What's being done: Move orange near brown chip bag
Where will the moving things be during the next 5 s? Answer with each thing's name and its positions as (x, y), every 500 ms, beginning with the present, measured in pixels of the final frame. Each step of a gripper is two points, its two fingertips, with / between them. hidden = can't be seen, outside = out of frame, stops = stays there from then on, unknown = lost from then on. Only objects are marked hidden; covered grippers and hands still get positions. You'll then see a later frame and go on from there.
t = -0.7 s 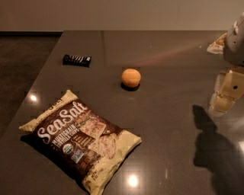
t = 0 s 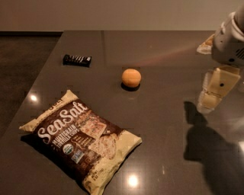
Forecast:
orange: (131, 78) (131, 78) (131, 78) (131, 78) (131, 78) (131, 78) (130, 79) (128, 80) (119, 89) (108, 102) (105, 108)
robot gripper: (204, 111)/(198, 51) (176, 106)/(176, 53) (155, 103)/(160, 56) (140, 101)/(148, 59) (130, 99)/(139, 62) (127, 97)/(135, 65) (127, 93)/(132, 70) (127, 89)/(130, 74) (119, 99)/(120, 82) (110, 113)/(108, 94) (108, 119)/(105, 99)

